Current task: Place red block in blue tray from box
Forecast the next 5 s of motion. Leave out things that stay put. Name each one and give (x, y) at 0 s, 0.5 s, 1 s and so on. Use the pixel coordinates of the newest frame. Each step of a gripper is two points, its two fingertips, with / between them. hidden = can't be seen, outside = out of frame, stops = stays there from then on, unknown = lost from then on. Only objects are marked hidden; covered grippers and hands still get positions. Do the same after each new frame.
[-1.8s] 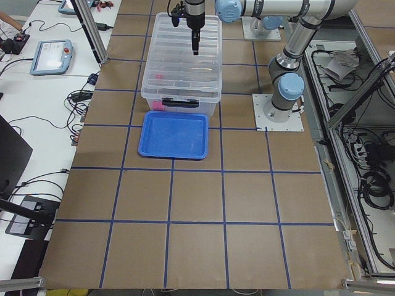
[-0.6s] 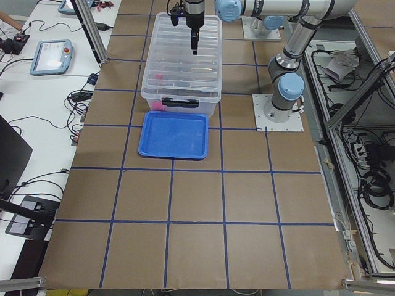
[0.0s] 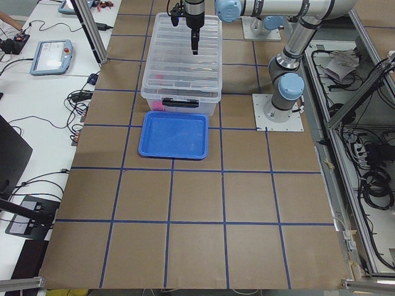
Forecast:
clear plastic box lid: (185, 53) (185, 46) (186, 39) (186, 33) stops
robot's left gripper: (196, 55)/(197, 42) (196, 55)/(197, 42) (196, 57)/(196, 44) (193, 68)/(192, 54) (186, 76)/(185, 62) (183, 85)/(182, 73) (185, 91)/(184, 81) (185, 94)/(185, 84) (186, 96)/(185, 86) (187, 101)/(187, 91) (188, 104)/(188, 95)
robot's right gripper: (189, 20)/(189, 12) (189, 15)/(189, 5) (191, 10)/outside (192, 7)/outside (193, 4)/outside (193, 3)/outside (193, 2)/outside outside outside stops

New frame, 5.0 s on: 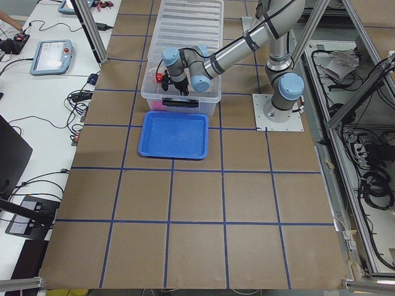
red block: hidden hidden hidden hidden (168, 80) (167, 96) (167, 112) (170, 125) (169, 131) (168, 135) (168, 136)
clear plastic box lid: (187, 30) (187, 30) (187, 30) (187, 30) (187, 30) (187, 30) (187, 30) (187, 30) (187, 30) (187, 32) (186, 38)
robot's left gripper: (188, 104)/(188, 95) (189, 103)/(189, 98) (184, 99)/(184, 94) (176, 82)/(176, 77) (169, 86)/(168, 80) (169, 107)/(169, 101) (170, 121)/(170, 115) (172, 130)/(172, 124) (171, 135)/(171, 130) (170, 139)/(170, 133) (168, 141)/(169, 127)
robot's right gripper: outside outside outside outside outside outside outside outside outside (194, 3)/outside (192, 9)/(191, 1)

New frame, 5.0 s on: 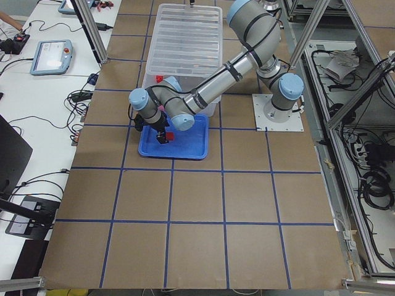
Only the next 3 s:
clear plastic box lid: (186, 38) (185, 49) (185, 54) stops
robot's left gripper: (168, 141)/(169, 127) (162, 131)/(164, 116) (158, 94)/(160, 79) (170, 58)/(172, 45) (183, 53)/(185, 41) stops
robot's right gripper: (192, 9)/(191, 1) (192, 16)/(190, 8) (191, 19)/(189, 11) (186, 8)/outside outside stops

